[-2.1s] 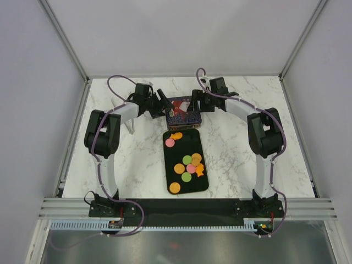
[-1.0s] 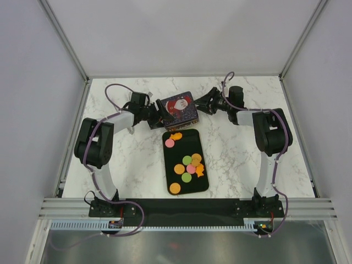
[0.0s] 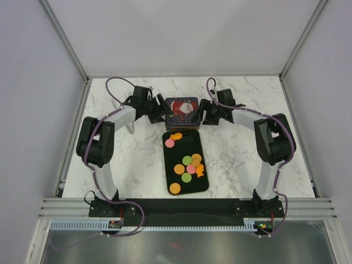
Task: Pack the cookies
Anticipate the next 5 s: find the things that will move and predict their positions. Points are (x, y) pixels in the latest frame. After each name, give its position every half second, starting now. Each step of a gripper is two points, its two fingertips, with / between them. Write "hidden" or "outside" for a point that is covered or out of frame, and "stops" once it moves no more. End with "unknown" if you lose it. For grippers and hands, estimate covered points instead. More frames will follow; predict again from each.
robot's left gripper: (164, 120)/(174, 113) (163, 119)/(172, 113) (160, 117)/(170, 112) (160, 117)/(171, 113) (162, 119)/(173, 114) (161, 124)/(172, 118) stops
robot's right gripper: (193, 120)/(203, 123) (192, 120)/(197, 124) (192, 117)/(194, 120) (191, 119)/(195, 124) (191, 121)/(197, 125) (192, 120)/(199, 124) (191, 114)/(198, 118) (190, 115)/(198, 118) stops

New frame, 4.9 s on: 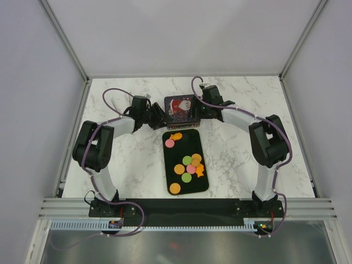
robot's left gripper: (166, 125)/(172, 121) (166, 124)/(172, 121) (163, 123)/(166, 121) (144, 101)/(146, 100) (144, 103)/(146, 102) (143, 107)/(149, 103) (155, 121)/(164, 115) (163, 121)/(171, 116) (165, 121)/(172, 115) (164, 118)/(170, 113) (160, 112)/(167, 108)
robot's right gripper: (188, 116)/(200, 116) (188, 113)/(200, 113) (182, 104)/(191, 105) (165, 112)/(165, 112) (160, 122)/(160, 122) (163, 115)/(163, 115) (186, 96)/(195, 98) (194, 110)/(204, 112) (190, 112)/(199, 116) (191, 110)/(197, 115) (189, 107)/(193, 113)

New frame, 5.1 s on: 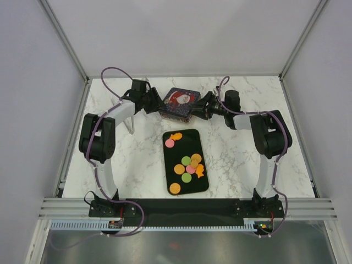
robot's left gripper: (159, 110)/(166, 106) (161, 112)/(169, 108) (167, 117)/(177, 112) (161, 112)/(171, 106) (160, 110)/(171, 104) (161, 111)/(170, 106) (163, 110)/(171, 105) stops
robot's right gripper: (188, 107)/(191, 113) (180, 125)/(185, 129) (182, 119)/(190, 122) (197, 107)/(206, 111) (199, 100)/(209, 104) (199, 100)/(208, 103) (197, 102)/(206, 104) (196, 104)/(205, 105) (194, 104)/(204, 105) (194, 105)/(204, 106) (195, 108)/(205, 109)

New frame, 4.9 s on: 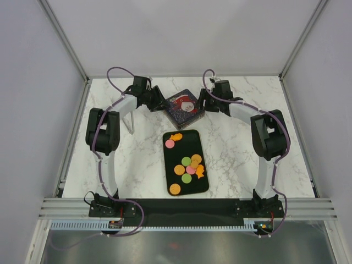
robot's left gripper: (163, 109)/(169, 105) (165, 100)/(172, 96) (159, 100)/(169, 93) (153, 112)/(163, 105) (158, 123)/(166, 116) (161, 121)/(168, 114) (162, 120)/(167, 113) (163, 119)/(168, 113) stops
robot's right gripper: (195, 108)/(205, 109) (190, 112)/(199, 113) (187, 113)/(197, 114) (187, 113)/(197, 114) (186, 112)/(196, 114) (186, 112)/(196, 114) (186, 111)/(196, 112) (186, 111)/(197, 111) (184, 111)/(196, 110) (186, 114)/(197, 113) (191, 113)/(202, 114)

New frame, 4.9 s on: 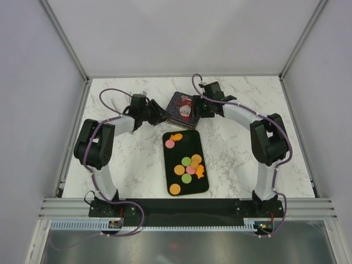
robot's left gripper: (166, 119)/(170, 115) (167, 111)/(168, 111) (160, 97)/(161, 96) (153, 94)/(154, 93) (150, 92)/(151, 91) (149, 92)/(150, 91) (150, 92)/(150, 91) (150, 92)/(151, 91) (151, 93)/(152, 92) (146, 113)/(148, 112) (145, 120)/(147, 119)
robot's right gripper: (190, 116)/(201, 116) (191, 105)/(201, 106) (182, 99)/(191, 100) (159, 109)/(161, 109) (154, 110)/(154, 110) (159, 91)/(159, 91) (158, 104)/(158, 104) (158, 113)/(158, 113) (172, 89)/(181, 91) (210, 100)/(226, 102) (217, 113)/(233, 116)

